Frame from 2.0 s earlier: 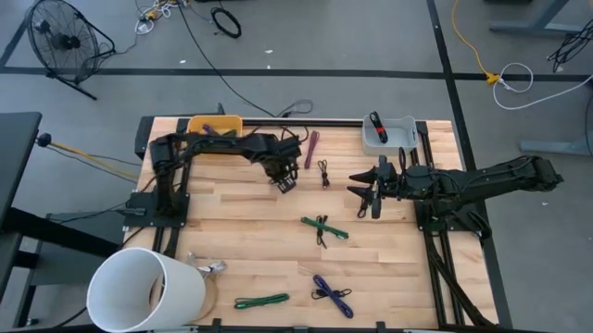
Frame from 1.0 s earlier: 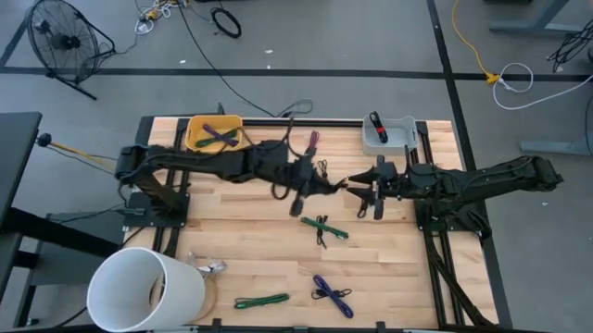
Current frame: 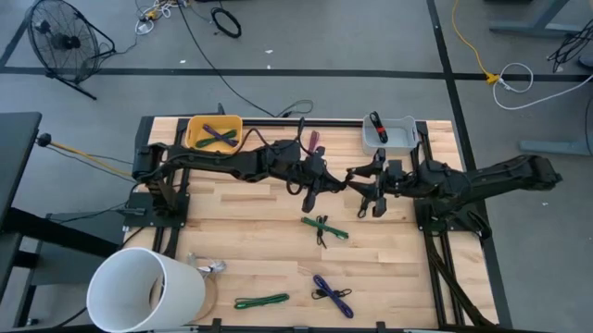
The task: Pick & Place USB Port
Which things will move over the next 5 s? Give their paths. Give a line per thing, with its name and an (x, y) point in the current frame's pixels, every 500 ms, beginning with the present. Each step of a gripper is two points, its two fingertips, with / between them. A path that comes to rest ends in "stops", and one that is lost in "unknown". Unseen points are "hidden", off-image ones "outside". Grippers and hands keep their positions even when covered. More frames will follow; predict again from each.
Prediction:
black USB cable: (346, 181) (345, 181) hidden hidden hidden hidden hidden hidden hidden (384, 133) (385, 135)
robot's right gripper: (346, 181)/(347, 170) (339, 178)/(339, 177) (346, 172)/(347, 171) (375, 134)/(376, 134) (391, 119)/(391, 118) (393, 124)/(394, 124) (380, 131)/(390, 124) (376, 122)/(389, 116) (362, 149)/(370, 141) (369, 184)/(376, 178) (366, 200)/(375, 196)

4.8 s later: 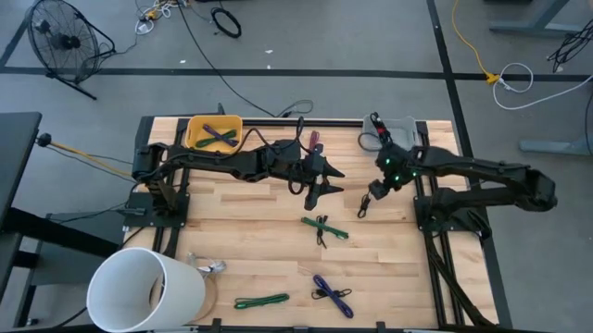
robot's right gripper: (371, 194)/(381, 189) (363, 205)/(373, 202) (360, 208)/(370, 205) (361, 208)/(366, 206) (357, 201)/(358, 200) (369, 161)/(369, 161) (400, 125)/(401, 125) (404, 116)/(404, 116) (406, 124)/(406, 124) (403, 129)/(404, 129) (402, 129)/(402, 129)

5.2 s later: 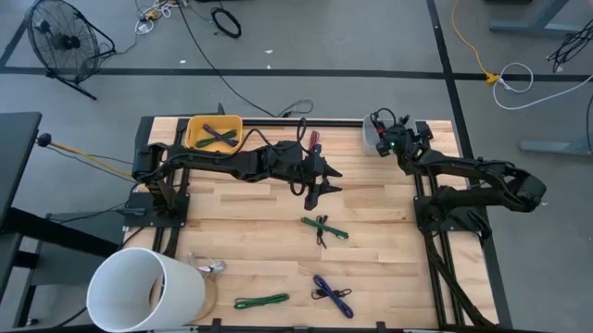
robot's right gripper: (399, 130)/(402, 128) (395, 130)/(405, 127) (369, 139)/(376, 134) (346, 173)/(351, 169) (332, 177)/(337, 172) (325, 178)/(331, 174) (318, 181)/(324, 176) (322, 179)/(323, 178) (343, 161)/(344, 160) (383, 124)/(385, 124) (408, 120)/(410, 120)

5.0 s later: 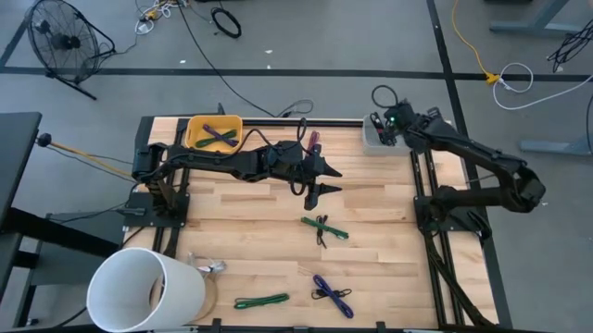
green cable bundle: (324, 228) (324, 228) (324, 228) (324, 228) (324, 228) (324, 228) (324, 228) (324, 228) (327, 224) (341, 208) (353, 183)
robot's right gripper: (409, 121)/(410, 120) (407, 129)/(408, 128) (403, 137)/(407, 134) (395, 137)/(406, 132) (363, 148)/(369, 144) (348, 184)/(350, 179) (347, 215)/(349, 209) (334, 231)/(337, 224) (332, 234)/(334, 229) (344, 213)/(344, 213) (358, 192)/(359, 191)

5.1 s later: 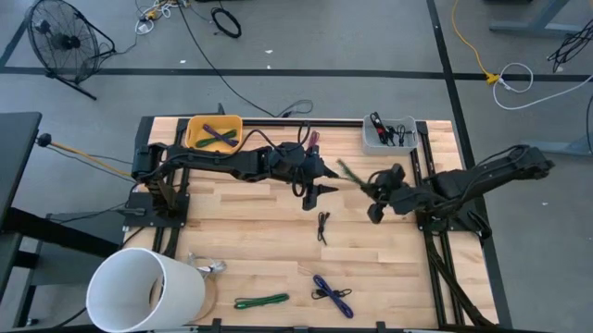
green cable bundle: (356, 178) (358, 173) (360, 167) (353, 176) (346, 181) (340, 179) (337, 178) hidden hidden hidden hidden
robot's left gripper: (338, 177)/(338, 189) (338, 176)/(338, 188) (339, 174)/(339, 186) (346, 173)/(346, 186) (350, 172)/(348, 185) (348, 181)/(348, 181) (327, 154)/(327, 154) (279, 124)/(279, 124) (255, 120)/(255, 121) (247, 123)/(248, 124) (229, 129)/(229, 129)
robot's right gripper: (361, 186)/(362, 186) (367, 175)/(367, 175) (363, 180)/(364, 179) (352, 190)/(352, 190) (345, 188)/(345, 187) (343, 189)/(344, 187) (343, 190)/(346, 181) stops

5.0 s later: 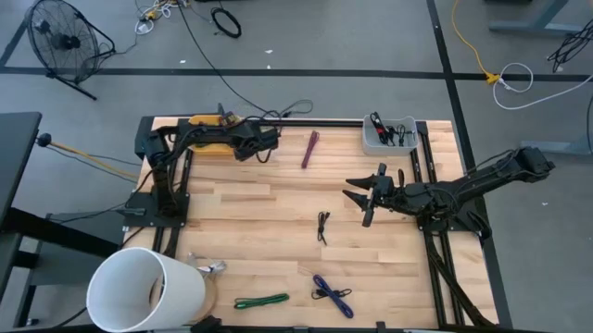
robot's left gripper: (229, 129)/(229, 129) (217, 131)/(217, 132) (218, 130)/(220, 134) (217, 127)/(220, 134) (245, 143)/(251, 150) (295, 158)/(300, 163) (304, 150)/(310, 154) (306, 146)/(312, 150) (307, 152)/(314, 157) (301, 155)/(307, 160) (300, 161)/(306, 165)

